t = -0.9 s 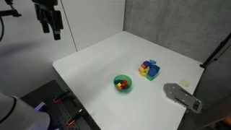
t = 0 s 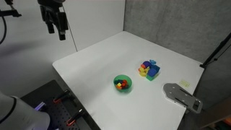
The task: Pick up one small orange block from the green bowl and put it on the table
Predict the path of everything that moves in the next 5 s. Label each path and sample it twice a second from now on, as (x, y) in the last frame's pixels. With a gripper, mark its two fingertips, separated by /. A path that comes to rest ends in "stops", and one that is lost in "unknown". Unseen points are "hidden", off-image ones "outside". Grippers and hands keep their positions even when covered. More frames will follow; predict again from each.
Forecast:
gripper: (62, 41)/(52, 34) (80, 42)/(71, 36) (98, 46)/(89, 41) (110, 58)/(101, 53) (117, 71)/(109, 65) (122, 80)/(114, 73) (124, 85)/(117, 78) (123, 88)/(116, 81) (123, 90)/(116, 83) (122, 90)/(117, 84) (122, 90)/(118, 85)

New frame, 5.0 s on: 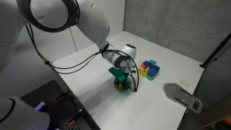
small orange block: (120, 88) (120, 86) (118, 77) (110, 71) (101, 75) (99, 83) (99, 87) (101, 86) stops
gripper: (122, 90)/(118, 85) (122, 87)/(120, 85) (122, 78)/(120, 76) (112, 68)/(110, 67) (103, 74)/(101, 73) (101, 83)/(99, 81) (101, 87)/(98, 85) (104, 86)/(97, 81) (107, 77)/(100, 72) (111, 66)/(103, 61) (112, 57)/(103, 51)

